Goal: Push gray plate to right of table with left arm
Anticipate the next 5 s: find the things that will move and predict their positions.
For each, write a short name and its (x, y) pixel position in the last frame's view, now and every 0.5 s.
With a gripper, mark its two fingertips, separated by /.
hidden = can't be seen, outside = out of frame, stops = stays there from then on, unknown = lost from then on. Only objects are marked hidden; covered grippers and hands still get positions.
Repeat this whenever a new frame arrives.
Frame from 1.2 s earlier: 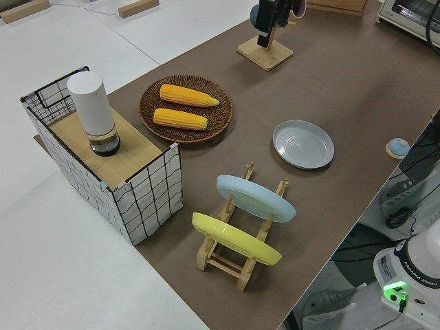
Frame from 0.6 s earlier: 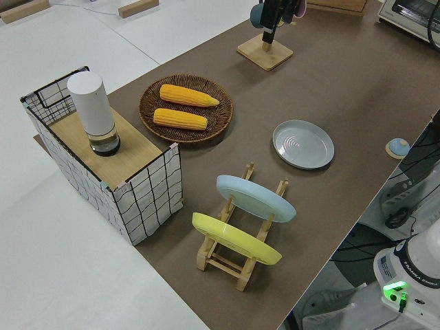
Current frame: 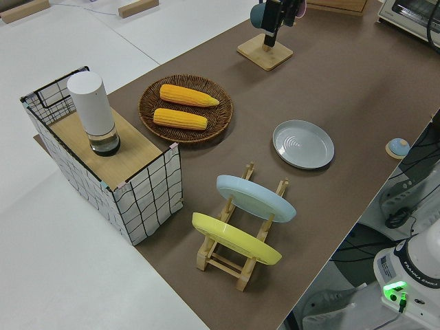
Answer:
gray plate: (303, 144) (303, 144) (303, 144) (303, 144) (303, 144) (303, 144) (303, 144) (301, 143) (299, 142) (300, 138) (313, 126)
black robot gripper: (269, 46)/(267, 30) (272, 67)/(269, 53) (275, 89)/(272, 76) (277, 113)/(273, 102) (274, 145)/(272, 138) (276, 158)/(273, 152) (277, 171)/(274, 166) (281, 163)/(279, 158) (282, 160)/(280, 154) (286, 156)/(284, 150) (303, 144)/(301, 138)

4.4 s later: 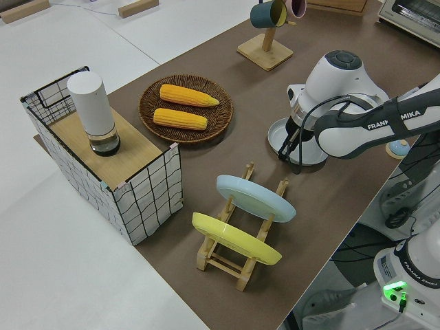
gray plate: (298, 141) (311, 128) (324, 115) (336, 103) (344, 94) (352, 84) stops
black robot gripper: (283, 159)/(280, 153) (299, 146)/(298, 140) (316, 134)/(315, 128) (331, 122)/(331, 116) (340, 112)/(341, 107) (349, 103)/(350, 97) (350, 100)/(350, 91) (349, 99)/(348, 85) (337, 91)/(336, 75) (308, 73)/(309, 60) (294, 63)/(295, 50)

